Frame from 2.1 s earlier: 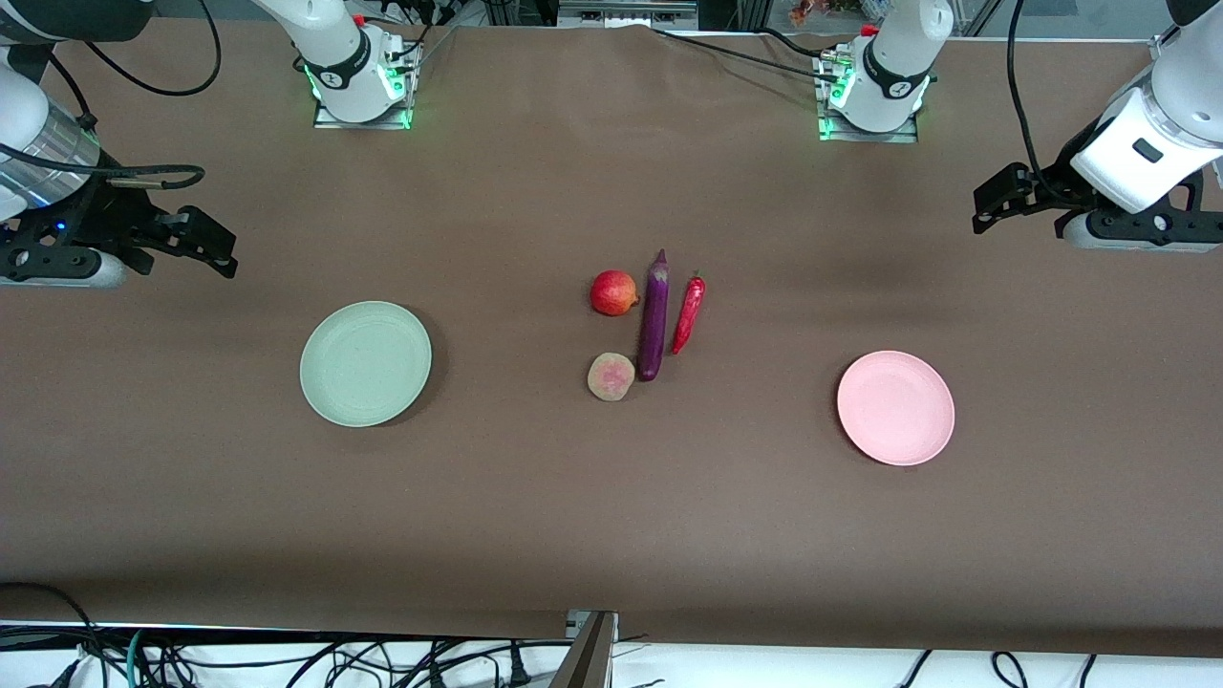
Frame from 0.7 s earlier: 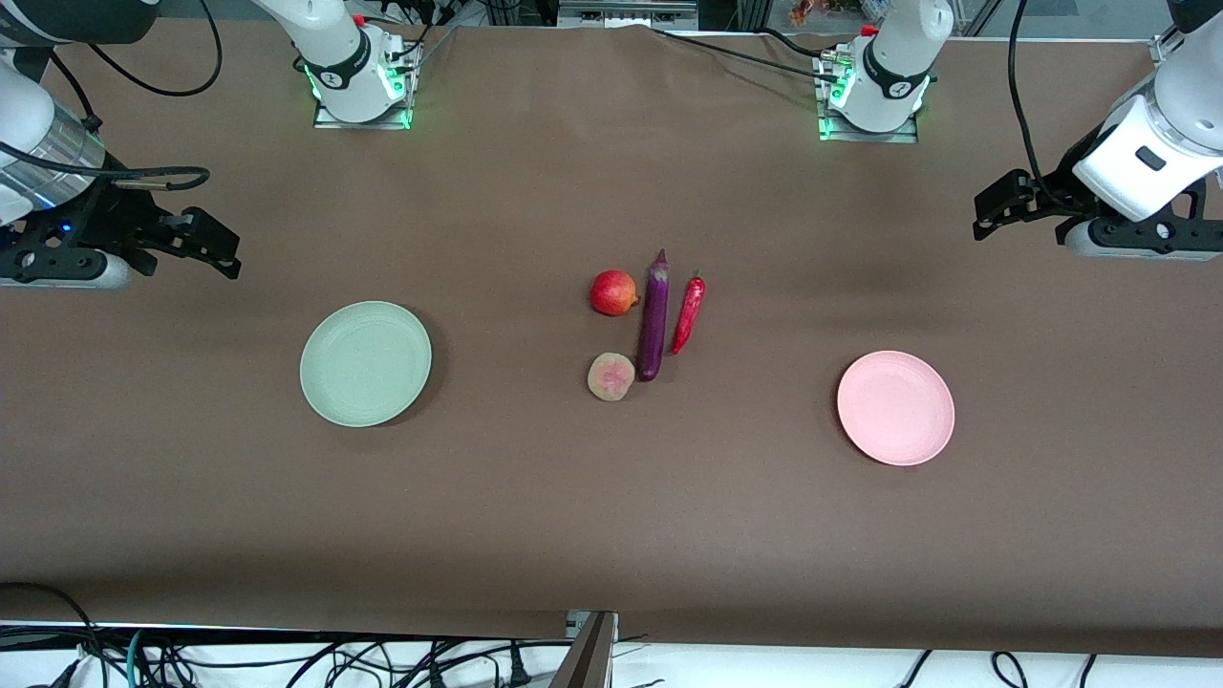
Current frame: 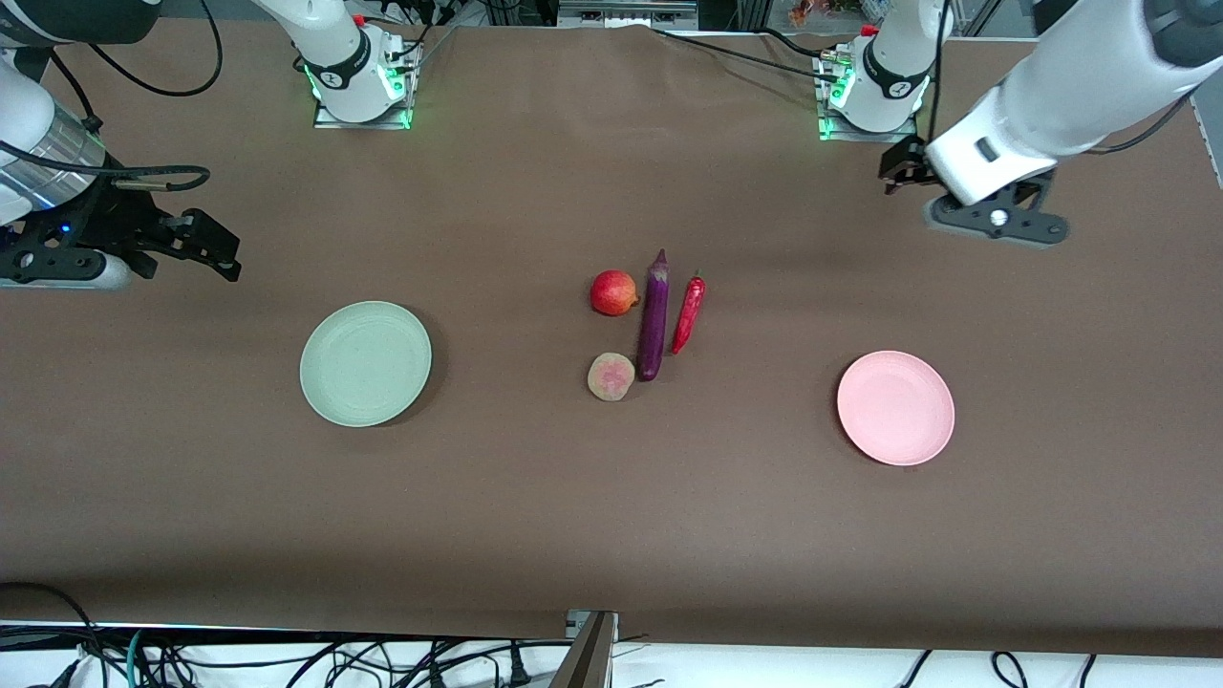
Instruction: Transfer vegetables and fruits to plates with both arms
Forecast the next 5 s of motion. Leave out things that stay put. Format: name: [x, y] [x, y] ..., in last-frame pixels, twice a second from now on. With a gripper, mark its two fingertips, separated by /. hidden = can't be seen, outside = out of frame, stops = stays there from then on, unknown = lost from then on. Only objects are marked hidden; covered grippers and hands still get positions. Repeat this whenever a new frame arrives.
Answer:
red chili pepper: [688, 313] [688, 313] [688, 313] [688, 313] [688, 313] [698, 318] [719, 327] [793, 362] [868, 398] stops
robot's left gripper: [888, 189]/[960, 203] [799, 245]/[857, 264] [722, 264]/[768, 290] [707, 276]/[748, 302] [688, 281]/[729, 306] [687, 286]/[719, 306] [718, 301]/[732, 308] [853, 343]/[871, 350] [890, 375]/[907, 380] [875, 379]/[914, 392] [872, 378]/[922, 395]
robot's right gripper: [157, 273]/[233, 275] [157, 276]/[234, 278] [158, 277]/[235, 279] [161, 279]/[237, 281] [164, 279]/[239, 281] [188, 291]/[262, 291] [268, 302]/[334, 299] [434, 314]/[490, 324] [594, 293]/[641, 312] [601, 306]/[649, 322] [587, 299]/[633, 316]

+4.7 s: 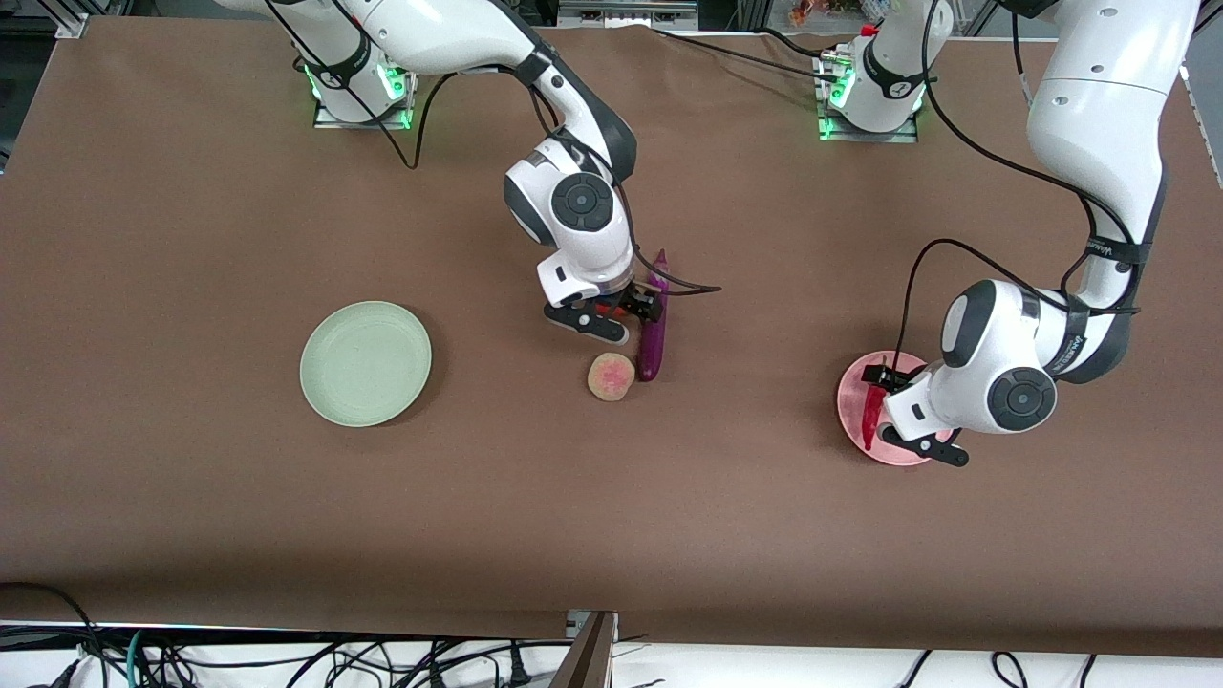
red pomegranate: [613, 292] [613, 292] [613, 292] [613, 292] [613, 292] [613, 292] [549, 302] [415, 321] [352, 338] [334, 352] [325, 359]
robot's left gripper: [872, 378]/[921, 395] [872, 378]/[922, 395] [871, 377]/[921, 394] [871, 377]/[920, 393] [870, 376]/[919, 393] [870, 376]/[918, 393] [867, 375]/[916, 391] [809, 346]/[859, 371] [705, 315]/[756, 327] [640, 309]/[687, 314] [647, 312]/[677, 317]
robot's right gripper: [595, 303]/[643, 320] [585, 299]/[630, 316] [584, 298]/[629, 316] [588, 297]/[633, 315] [593, 289]/[638, 306] [595, 290]/[635, 305] [544, 291]/[588, 304] [393, 319]/[444, 323] [301, 361]/[348, 359] [293, 373]/[345, 370] [380, 367]/[432, 377]

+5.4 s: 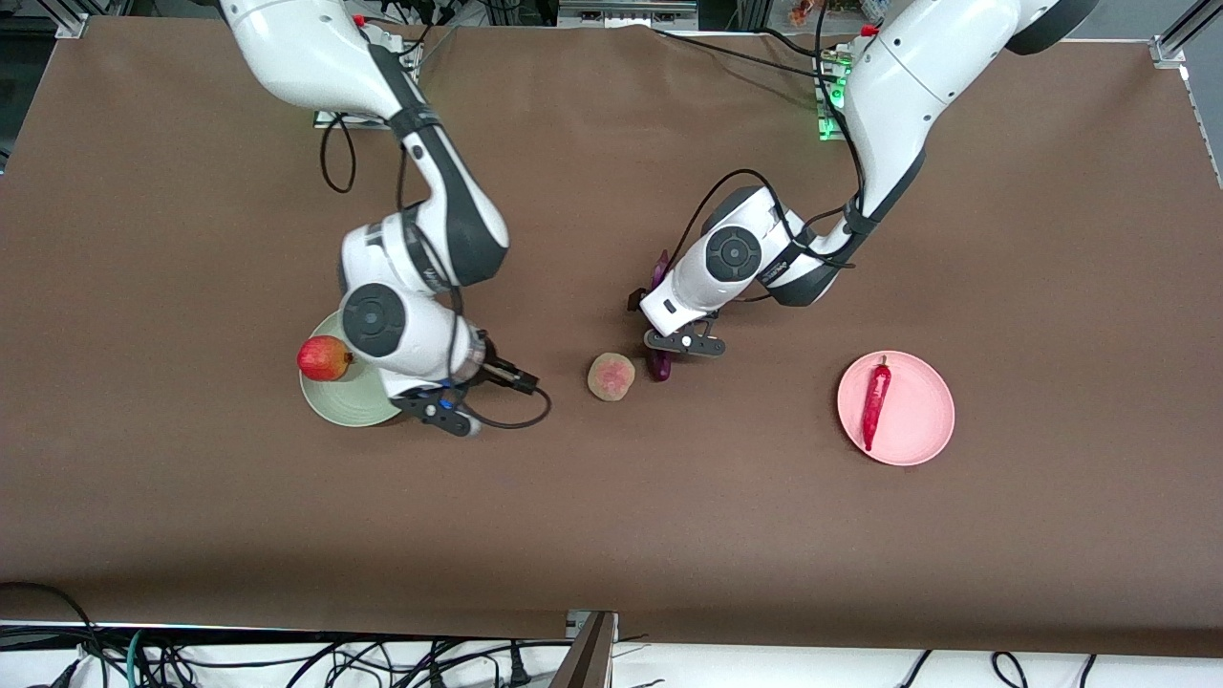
pale pink peach: [610, 376] [610, 376] [610, 376] [611, 378] [605, 381] [523, 380] [425, 373] [382, 369] stops
purple eggplant: [659, 317] [649, 316] [648, 315] [666, 321] [741, 347] [846, 376] [911, 390] [913, 395] [900, 396] stops
robot's left gripper: [652, 313]/[675, 316] [639, 310]/[685, 318] [638, 309]/[682, 316] [652, 320]/[672, 324] [728, 347]/[745, 352] [822, 376]/[837, 382] [907, 393]/[915, 397] [895, 386]/[919, 399] [889, 384]/[937, 409] [898, 384]/[951, 415] [970, 345]/[1038, 376]
robot's right gripper: [476, 362]/[524, 383] [561, 364]/[603, 389] [578, 370]/[618, 396] [593, 364]/[631, 390] [592, 374]/[622, 394] [506, 376]/[543, 392] [393, 375]/[434, 379] [355, 368]/[395, 368] [322, 376]/[371, 379] [291, 379]/[347, 379] [197, 283]/[265, 281]

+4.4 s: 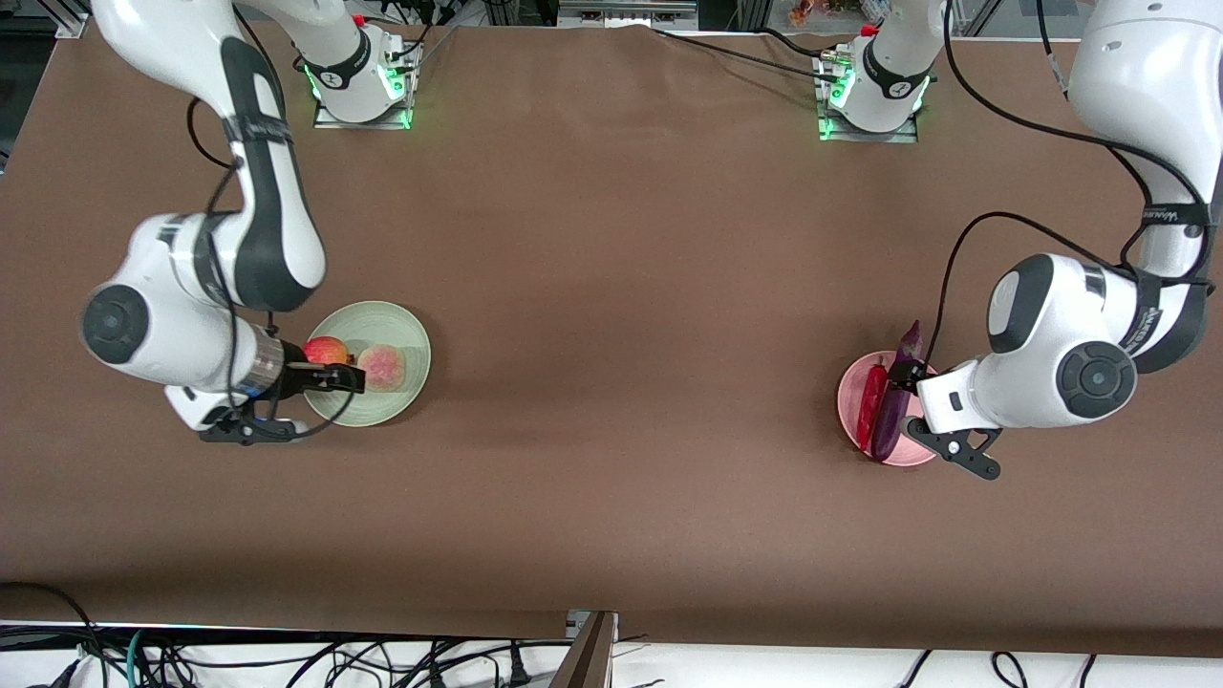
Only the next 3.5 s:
robot's left gripper: [895, 384]/[946, 413] [951, 356]/[1016, 388] [1028, 314]/[1107, 333] [1045, 267]/[1125, 271] [1048, 238]/[1126, 243] [1030, 235]/[1108, 243] stops
robot's right gripper: [304, 385]/[359, 386] [209, 297]/[275, 296] [182, 272]/[251, 270] [153, 270]/[221, 266] [142, 267]/[214, 263] [107, 262]/[184, 259] [100, 261]/[177, 259] [96, 261]/[174, 260]

